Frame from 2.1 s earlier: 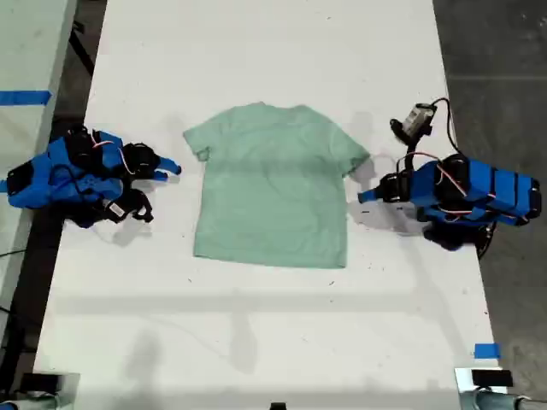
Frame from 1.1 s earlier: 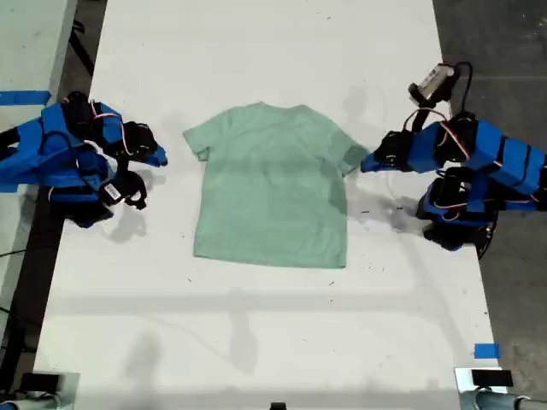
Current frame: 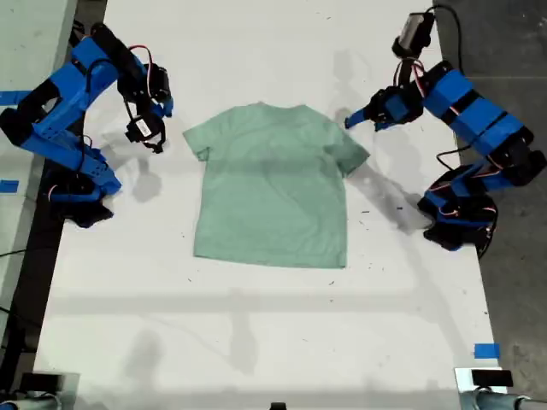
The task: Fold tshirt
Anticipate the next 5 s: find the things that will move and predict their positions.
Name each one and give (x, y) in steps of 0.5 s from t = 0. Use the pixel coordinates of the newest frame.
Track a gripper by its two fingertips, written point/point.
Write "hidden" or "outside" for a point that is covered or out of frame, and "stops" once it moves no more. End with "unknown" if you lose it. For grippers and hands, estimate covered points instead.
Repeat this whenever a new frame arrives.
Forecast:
mint green t-shirt: (274, 183) (276, 183) (280, 184) (276, 185) (269, 188) (268, 189) (268, 189) (268, 189) (263, 184) (255, 175) (254, 175)
left gripper: (169, 115)/(162, 118) (169, 116)/(162, 118) (169, 116)/(162, 118) (169, 116)/(162, 118) (170, 116)/(162, 118) (179, 116)/(162, 118) (205, 116)/(169, 119) (221, 125)/(186, 126) (210, 131)/(196, 130) (208, 109)/(203, 109) (225, 106)/(218, 105)
right gripper: (345, 125)/(376, 130) (351, 150)/(374, 154) (361, 149)/(365, 149) (333, 136)/(337, 137) (278, 140)/(293, 142) (265, 146)/(294, 149) (290, 138)/(317, 139) (298, 144)/(324, 146) (304, 148)/(328, 149) (312, 147)/(335, 149) (320, 147)/(342, 150)

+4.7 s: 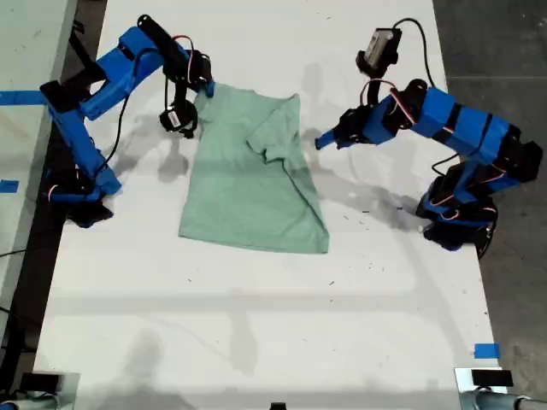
mint green t-shirt: (252, 172) (255, 176) (257, 180) (257, 181) (258, 181) (260, 179) (264, 177) (258, 175) stops
left gripper: (210, 96)/(206, 95) (234, 113)/(225, 111) (244, 134)/(232, 132) (200, 168)/(195, 166) (187, 186)/(182, 185) (184, 187)/(179, 186) (183, 188)/(178, 187) (185, 188)/(180, 188) (192, 190)/(181, 188) (208, 192)/(184, 187) (216, 195)/(186, 190)
right gripper: (316, 145)/(338, 148) (322, 149)/(344, 152) (332, 157)/(349, 160) (346, 186)/(355, 187) (327, 217)/(350, 212) (324, 223)/(334, 221) (318, 220)/(324, 221) (283, 214)/(292, 216) (268, 209)/(283, 211) (283, 204)/(308, 204) (295, 202)/(326, 200)

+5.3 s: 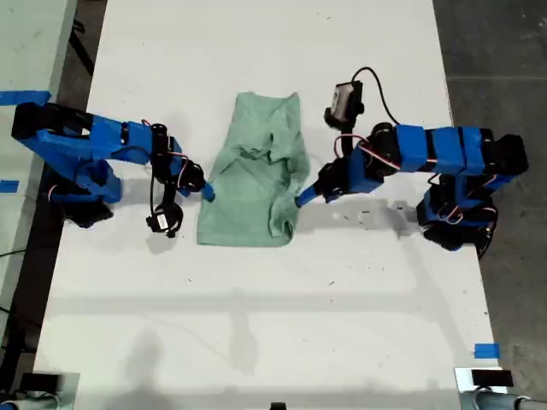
left gripper: (211, 200)/(186, 196) (201, 189)/(187, 187) (203, 183)/(198, 182) (246, 191)/(239, 188) (252, 196)/(232, 190) (212, 203)/(185, 197) (204, 209)/(175, 202) (204, 214)/(174, 208) (213, 217)/(191, 212) (221, 219)/(207, 216) (229, 221)/(224, 220)
right gripper: (297, 203)/(327, 202) (302, 202)/(332, 202) (307, 201)/(335, 202) (308, 202)/(335, 203) (310, 206)/(337, 206) (335, 219)/(363, 219) (321, 224)/(351, 223) (297, 228)/(328, 224) (286, 230)/(309, 227) (275, 232)/(289, 230) (263, 234)/(269, 233)

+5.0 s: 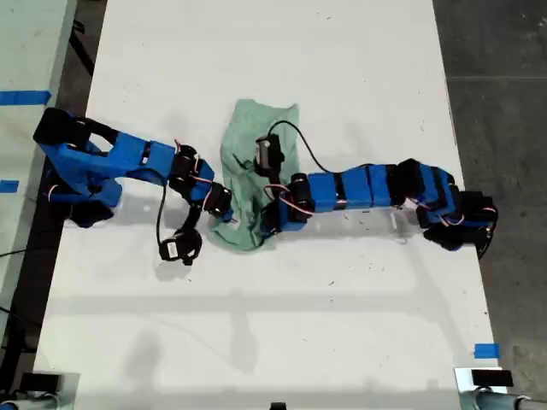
mint green t-shirt: (256, 173) (268, 178) (280, 183) (290, 186) (290, 184) stops
left gripper: (229, 221)/(224, 220) (238, 199)/(232, 196) (247, 177)/(240, 173) (252, 159)/(243, 154) (239, 156)/(230, 152) (227, 153)/(216, 151) (203, 169)/(196, 169) (182, 187)/(173, 188) (178, 190)/(168, 192) stops
right gripper: (263, 234)/(269, 233) (281, 216)/(288, 215) (299, 198)/(306, 196) (317, 182)/(326, 180) (341, 175)/(350, 176) (364, 167)/(375, 172) (365, 187)/(372, 191) (361, 209)/(366, 212) (360, 214)/(376, 214) stops

